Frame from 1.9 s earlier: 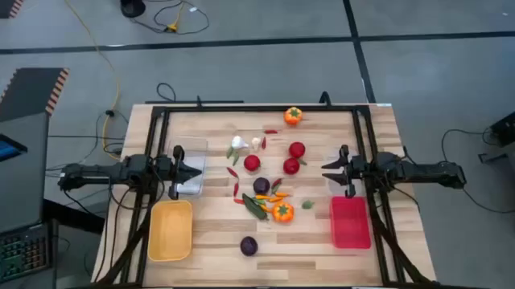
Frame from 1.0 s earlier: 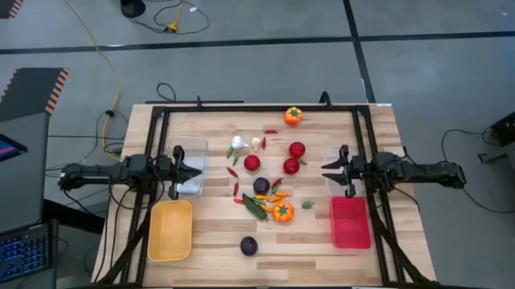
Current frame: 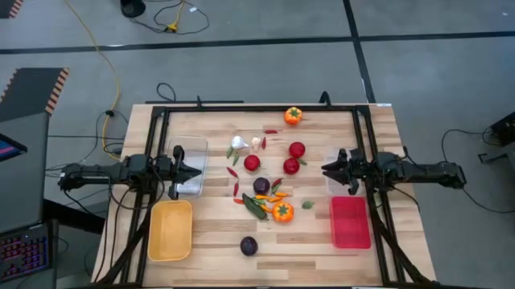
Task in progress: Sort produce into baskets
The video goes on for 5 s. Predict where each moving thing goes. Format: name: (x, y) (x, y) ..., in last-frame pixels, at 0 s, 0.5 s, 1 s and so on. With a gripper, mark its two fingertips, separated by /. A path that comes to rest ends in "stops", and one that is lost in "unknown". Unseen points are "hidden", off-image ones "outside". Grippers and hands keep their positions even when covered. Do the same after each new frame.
robot's right gripper: (322, 173)/(320, 168) (322, 172)/(320, 166) (322, 174)/(320, 164) (325, 165)/(324, 153) (325, 162)/(324, 151) (316, 137)/(326, 128) (304, 112)/(316, 104) (294, 98)/(307, 92) (288, 105)/(301, 95) (285, 114)/(297, 102) (289, 119)/(298, 106)

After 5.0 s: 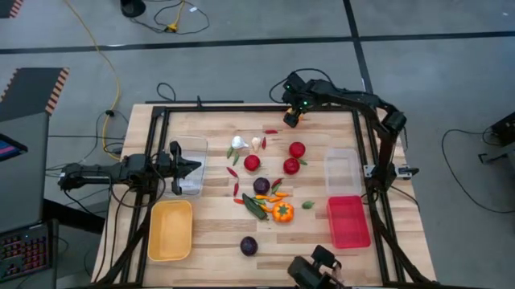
orange bell pepper: (295, 116) (295, 116) (294, 116) (292, 118) (302, 127) (315, 138) (332, 154) (343, 163) (346, 166) (344, 171) (341, 173)
robot's right gripper: (289, 119)/(298, 106) (290, 122)/(299, 109) (292, 122)/(298, 113) (291, 125)/(297, 116) (293, 128)/(300, 119) (308, 145)/(316, 134) (328, 161)/(338, 150) (343, 167)/(353, 157) (344, 168)/(354, 157) (343, 170)/(356, 155) (338, 170)/(351, 154)

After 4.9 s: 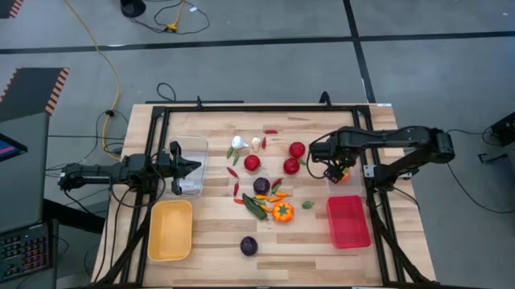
red pomegranate: (291, 166) (291, 166) (291, 166) (291, 166) (291, 166) (291, 166) (298, 160) (313, 150) (332, 148) (339, 152) (339, 155)
robot's right gripper: (341, 171)/(354, 155) (301, 171)/(314, 157) (284, 181)/(292, 164) (287, 178)/(289, 159) (290, 175)/(288, 156) (296, 175)/(293, 158) (297, 171)/(297, 157) (313, 158)/(318, 143) (332, 155)/(340, 142) (340, 161)/(348, 147) (340, 162)/(348, 146)

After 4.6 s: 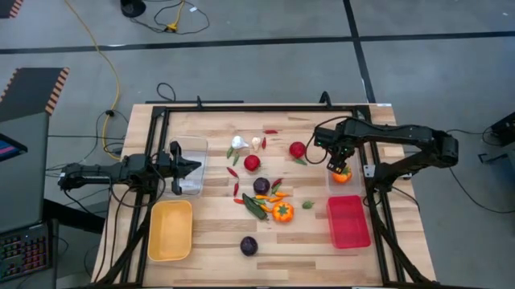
orange bell pepper: (341, 173) (343, 177) (345, 180) stops
orange bell pepper: (282, 212) (282, 212) (282, 212) (282, 212) (282, 212) (282, 212) (282, 212) (284, 211) (298, 200) (326, 176) (341, 170)
robot's right gripper: (340, 161)/(348, 147) (340, 162)/(349, 146) (319, 156)/(330, 141) (290, 169)/(300, 155) (280, 199)/(287, 181) (281, 215)/(287, 196) (281, 218)/(285, 199) (283, 221)/(285, 204) (296, 207)/(300, 190) (329, 178)/(339, 163) (344, 170)/(356, 156)

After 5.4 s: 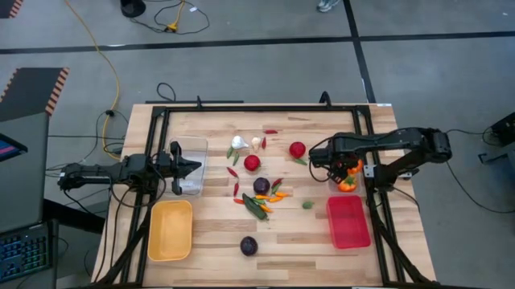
robot's left gripper: (202, 165)/(202, 165) (202, 165)/(202, 165) (202, 165)/(202, 165) (202, 165)/(202, 165) (202, 165)/(202, 165) (202, 165)/(202, 165) (201, 163)/(201, 163) (199, 155)/(200, 163) stops
robot's right gripper: (347, 169)/(359, 154) (347, 171)/(360, 156) (347, 175)/(358, 159) (347, 175)/(358, 159) (348, 177)/(359, 160) (318, 166)/(331, 151) (280, 164)/(292, 150) (257, 186)/(264, 168) (257, 193)/(262, 175) (259, 193)/(263, 179) (255, 191)/(259, 178)

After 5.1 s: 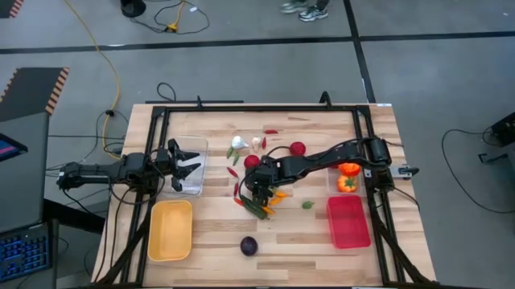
robot's left gripper: (199, 155)/(201, 164) (199, 155)/(201, 164) (200, 155)/(201, 163) (200, 154)/(201, 162) (200, 152)/(201, 160) (211, 147)/(213, 156) (221, 133)/(225, 141) (235, 131)/(237, 141) (239, 137)/(240, 148) stops
robot's right gripper: (252, 191)/(256, 177) (268, 196)/(270, 180) (297, 202)/(301, 186) (332, 208)/(342, 195) (344, 217)/(354, 204) stops

